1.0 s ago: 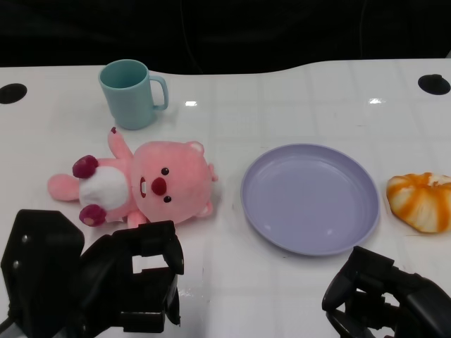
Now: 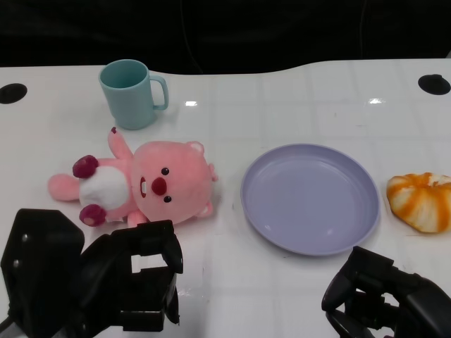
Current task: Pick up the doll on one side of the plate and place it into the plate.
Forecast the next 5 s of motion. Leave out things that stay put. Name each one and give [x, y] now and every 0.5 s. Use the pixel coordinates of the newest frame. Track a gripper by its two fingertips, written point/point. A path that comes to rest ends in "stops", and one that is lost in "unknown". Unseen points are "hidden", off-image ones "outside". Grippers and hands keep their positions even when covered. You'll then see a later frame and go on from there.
pink plush doll: [142, 184] [142, 184] [142, 184] [142, 184] [142, 184] [142, 182] [141, 180] [141, 178] [139, 177] [141, 180] [149, 175]
left gripper: [178, 323]/[180, 273] [183, 306]/[188, 252] [180, 243]/[191, 208] [170, 233]/[173, 161] [143, 201]/[147, 114] [135, 205]/[139, 126] [128, 207]/[135, 140] [121, 208]/[130, 154] [119, 204]/[127, 156] [119, 205]/[129, 157] [125, 200]/[134, 151]
right gripper: [328, 313]/[324, 308] [327, 314]/[324, 308] [327, 314]/[323, 308] [327, 314]/[323, 308] [327, 315]/[323, 309] [326, 317]/[323, 311] [325, 319]/[322, 314] [324, 322]/[321, 316] stops

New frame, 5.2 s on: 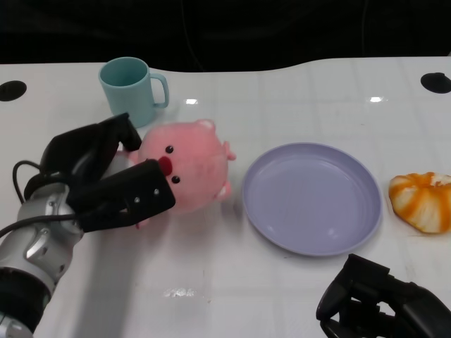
pink plush doll: [154, 171] [197, 153] [273, 145] [321, 163] [332, 182] [322, 181] stops
left gripper: [129, 197]/[137, 146] [173, 177]/[184, 124] [247, 167]/[255, 116] [289, 179]/[300, 129] [294, 186]/[317, 131] [290, 189]/[311, 106] [268, 189]/[285, 106] [254, 203]/[266, 127] [238, 243]/[242, 173] [221, 283]/[219, 220] [204, 323]/[196, 267]
right gripper: [321, 323]/[319, 318] [319, 326]/[316, 320] [310, 331]/[307, 325] [302, 334]/[298, 328] [304, 333]/[300, 327] [311, 330]/[307, 324] [314, 330]/[310, 325] [318, 330]/[315, 325] [320, 329]/[317, 323] [323, 328]/[320, 322] [326, 327]/[322, 321]

